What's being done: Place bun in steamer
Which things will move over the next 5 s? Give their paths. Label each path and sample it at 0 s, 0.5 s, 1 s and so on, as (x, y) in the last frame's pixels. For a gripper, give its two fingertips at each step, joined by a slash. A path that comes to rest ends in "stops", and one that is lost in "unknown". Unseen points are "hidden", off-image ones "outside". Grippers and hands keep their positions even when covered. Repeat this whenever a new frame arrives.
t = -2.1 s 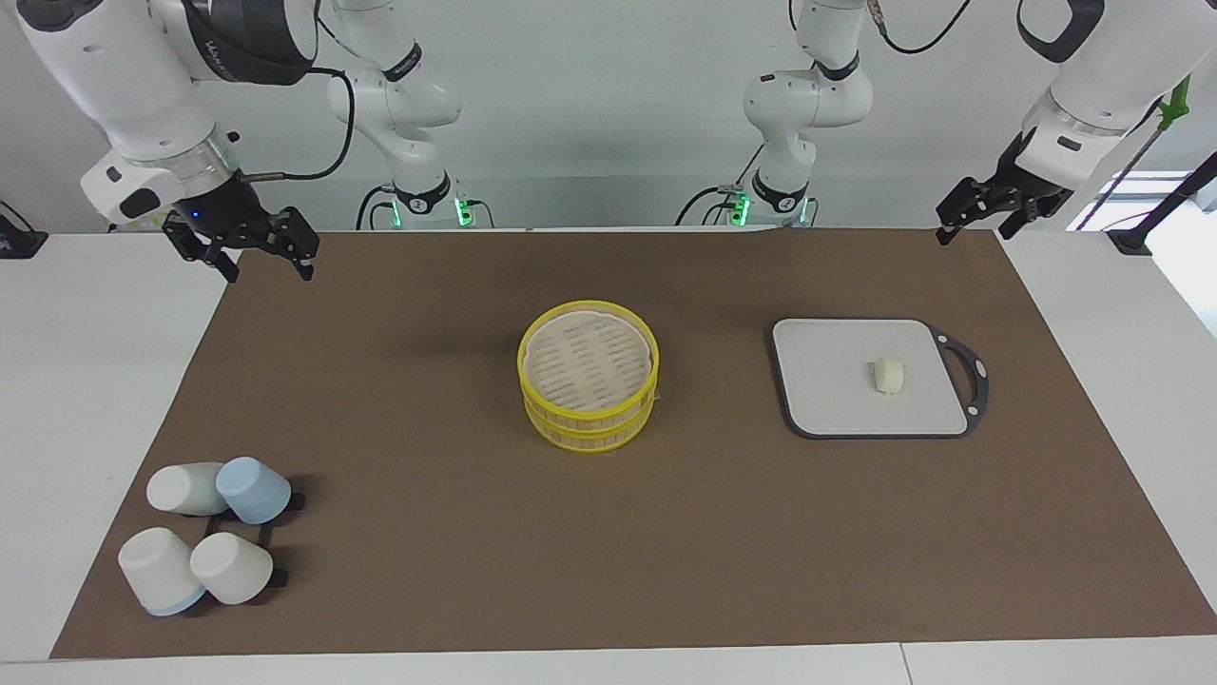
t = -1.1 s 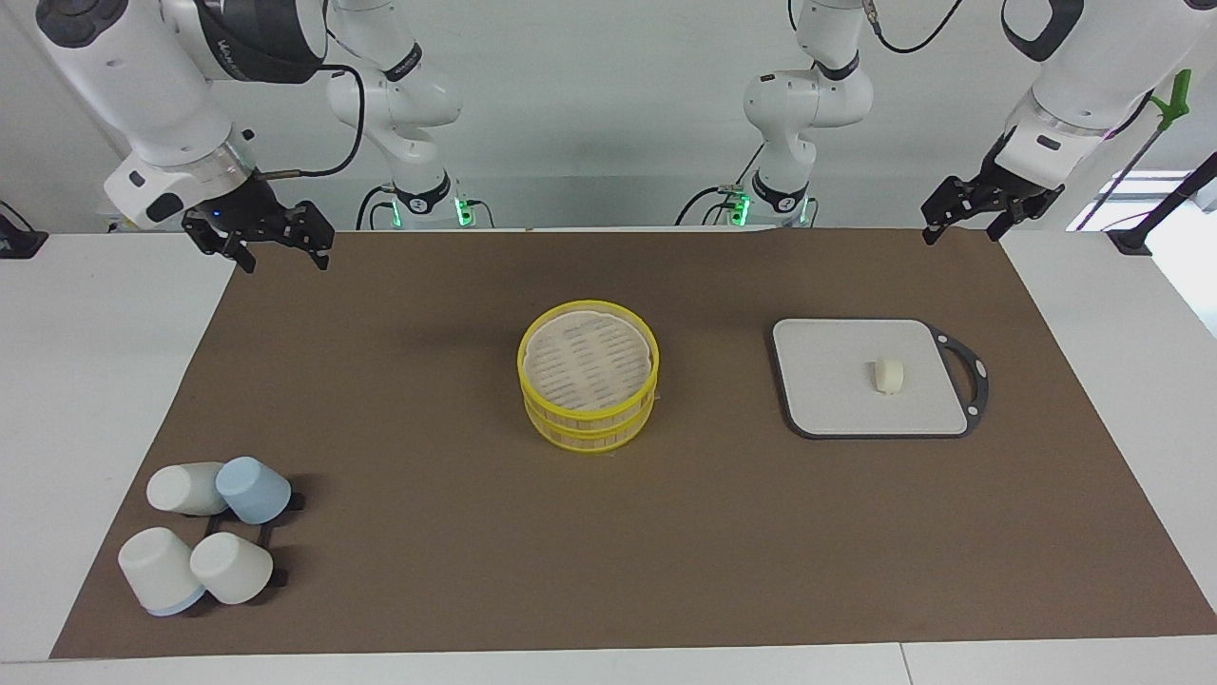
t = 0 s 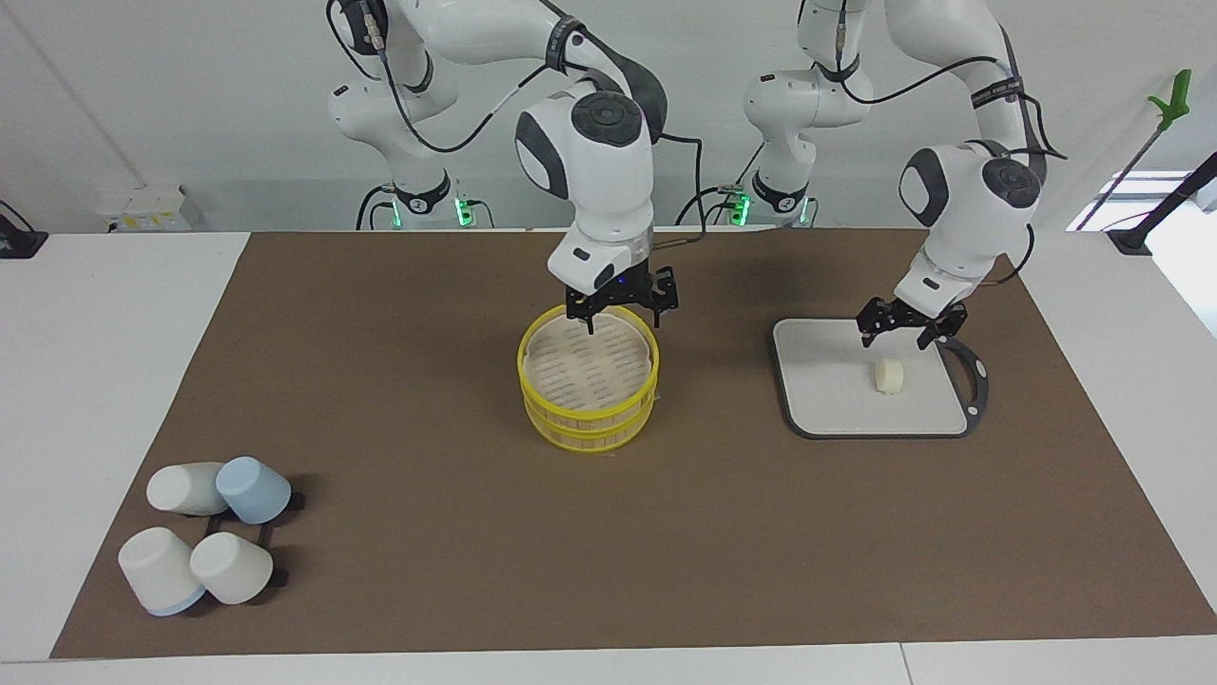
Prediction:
yellow-rimmed steamer lid: (588, 365) (588, 365) (588, 365) (588, 365) (588, 364) (532, 359) (464, 354) (397, 349) (369, 356) stops
small white bun: (888, 375) (888, 376) (888, 377) (888, 377) (888, 378) (844, 366) (789, 350) (735, 334) (650, 354) (606, 369) (608, 367)
robot's left gripper: (868, 344)/(919, 346) (871, 365)/(922, 368) (862, 377)/(911, 380) (866, 379)/(909, 383) (881, 383)/(891, 383) (892, 375)/(900, 375) (888, 335)/(896, 335) (745, 329)/(753, 327) (614, 360)/(623, 358) (589, 376)/(611, 373) (573, 373)/(621, 364)
robot's right gripper: (593, 331)/(652, 325) (620, 355)/(676, 350) (629, 359)/(682, 353) (633, 362)/(673, 357) (643, 364)/(660, 362) (648, 363)/(654, 363) (617, 354)/(623, 354) (481, 324)/(488, 322) (445, 338)/(452, 337) stops

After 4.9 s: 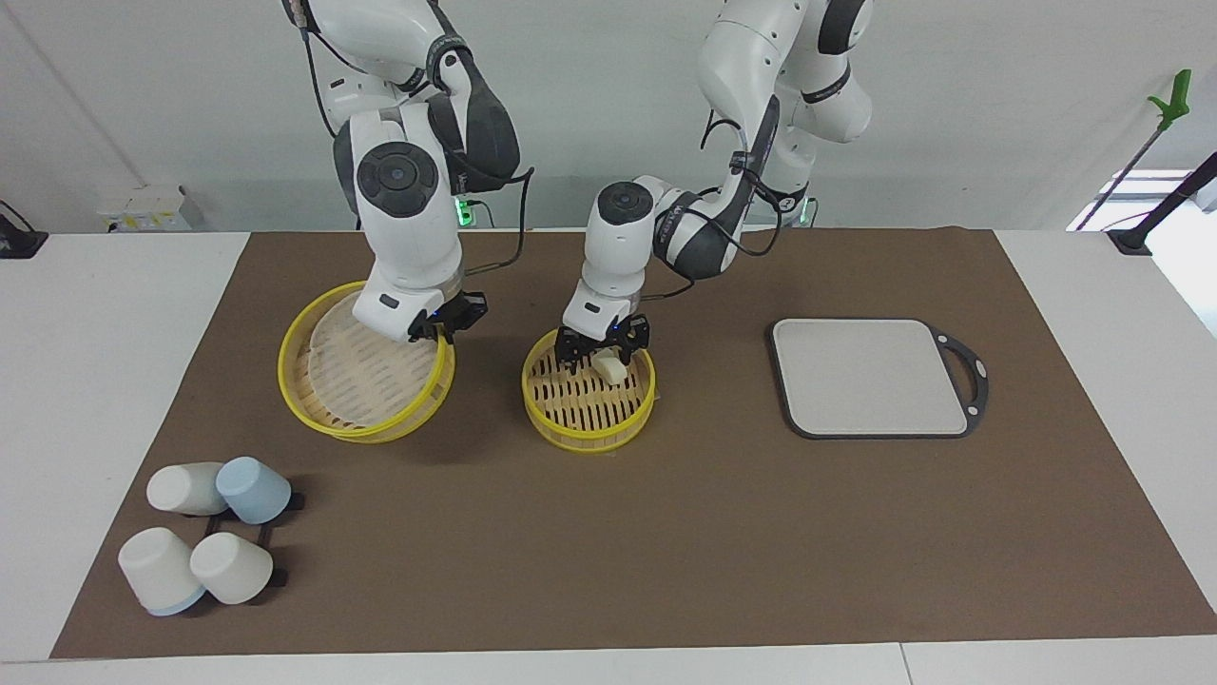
yellow-rimmed steamer lid: (365, 362) (367, 363) (454, 367) (558, 357) (584, 363) stops
robot's left gripper: (573, 373)/(621, 364) (632, 358)/(683, 346) (875, 283)/(929, 273) (926, 264)/(982, 258) (931, 251)/(990, 244) stops
robot's right gripper: (441, 342)/(448, 340) (442, 342)/(449, 341) (528, 345)/(535, 343) (628, 349)/(634, 348) (654, 355)/(660, 354) (649, 360)/(655, 360) (649, 364)/(655, 364) (649, 362)/(655, 361) (647, 353)/(652, 353) (648, 360)/(654, 359) (647, 363)/(663, 362)

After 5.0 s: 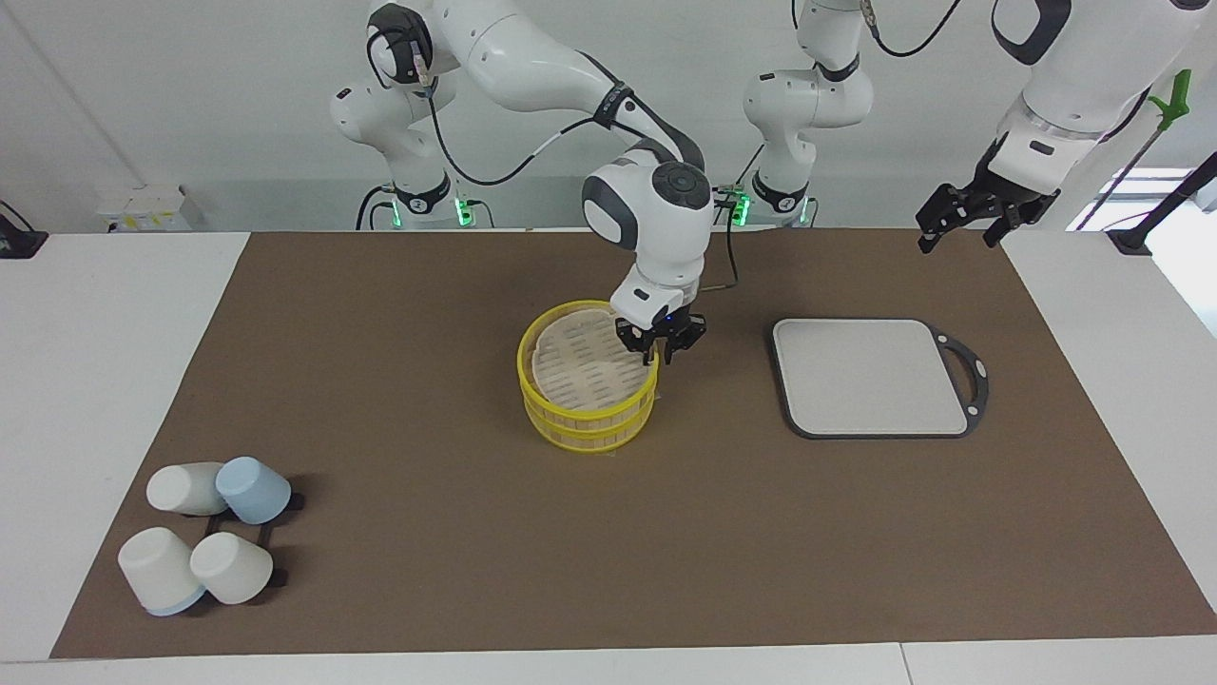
robot's right gripper: (647, 363)/(663, 362) (617, 365)/(672, 363) (443, 314)/(509, 313) (314, 273)/(383, 270) (305, 277)/(373, 274) (292, 280)/(360, 276) (271, 278)/(339, 275) (270, 277)/(337, 275) (264, 282)/(332, 280) stops

